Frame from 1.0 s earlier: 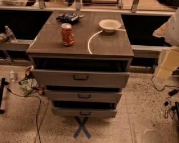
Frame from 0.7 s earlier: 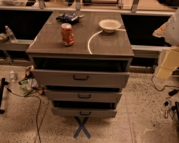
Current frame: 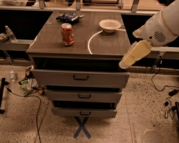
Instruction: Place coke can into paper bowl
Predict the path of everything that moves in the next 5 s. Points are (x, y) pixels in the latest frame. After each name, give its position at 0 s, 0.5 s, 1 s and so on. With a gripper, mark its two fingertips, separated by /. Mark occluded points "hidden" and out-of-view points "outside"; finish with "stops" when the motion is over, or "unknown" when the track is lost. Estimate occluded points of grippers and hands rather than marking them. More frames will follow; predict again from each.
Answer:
red coke can: (67, 35) (67, 35) (67, 35) (67, 35) (67, 35) (67, 35) (67, 35) (67, 34) (68, 33) (78, 25) (89, 22)
robot gripper: (122, 66)/(124, 57) (105, 59)/(108, 51) (88, 52)/(92, 46) (75, 47)/(79, 41) (68, 43)/(72, 37) (63, 43)/(67, 37) (61, 42)/(65, 35) (60, 38)/(64, 32) (62, 35)/(64, 30) (72, 27)/(74, 23) (82, 25)/(84, 20)

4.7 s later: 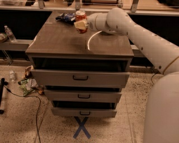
red coke can: (81, 22) (92, 22) (98, 21) (103, 18) (111, 14) (115, 12) (116, 11) (114, 15) (112, 17) (111, 18) (111, 20)
robot gripper: (75, 25)/(77, 20) (86, 24)/(88, 20) (91, 23)/(93, 19) (97, 20)/(99, 16) (105, 16)/(107, 13) (109, 13)/(111, 10) (110, 13)/(112, 9) (107, 16)/(110, 12) (106, 17)/(108, 14) (103, 19)/(107, 14) (98, 20)/(106, 13)

